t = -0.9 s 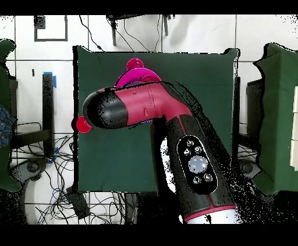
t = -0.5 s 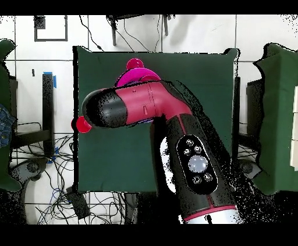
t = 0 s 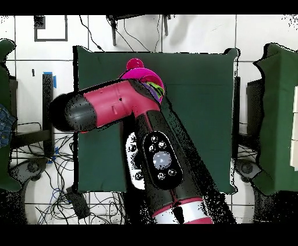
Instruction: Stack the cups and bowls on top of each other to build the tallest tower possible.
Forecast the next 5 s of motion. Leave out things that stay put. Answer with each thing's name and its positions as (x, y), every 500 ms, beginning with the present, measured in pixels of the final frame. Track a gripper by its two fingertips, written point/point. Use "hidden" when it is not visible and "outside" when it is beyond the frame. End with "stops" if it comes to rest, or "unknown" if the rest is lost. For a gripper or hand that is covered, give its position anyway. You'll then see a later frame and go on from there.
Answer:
gripper: (94, 101)/(105, 99) (75, 110)/(85, 106) (81, 115)/(90, 112) (90, 124)/(99, 120) (88, 129)/(97, 126) (84, 130)/(92, 127) (82, 128)/(91, 125) (81, 126)/(90, 123) (85, 125)/(93, 122) (89, 120)/(96, 118) (91, 117)/(91, 117)

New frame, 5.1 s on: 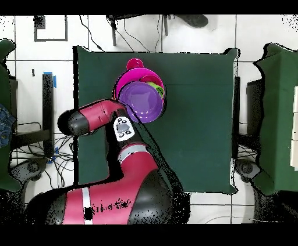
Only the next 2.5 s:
small red cup: hidden hidden (67, 114) (74, 118) (89, 123) (109, 120)
gripper: (90, 115)/(90, 115) (84, 112)/(84, 112) (83, 110)/(83, 110) (92, 117)/(92, 117) (104, 123)/(104, 123) (123, 119)/(123, 119)

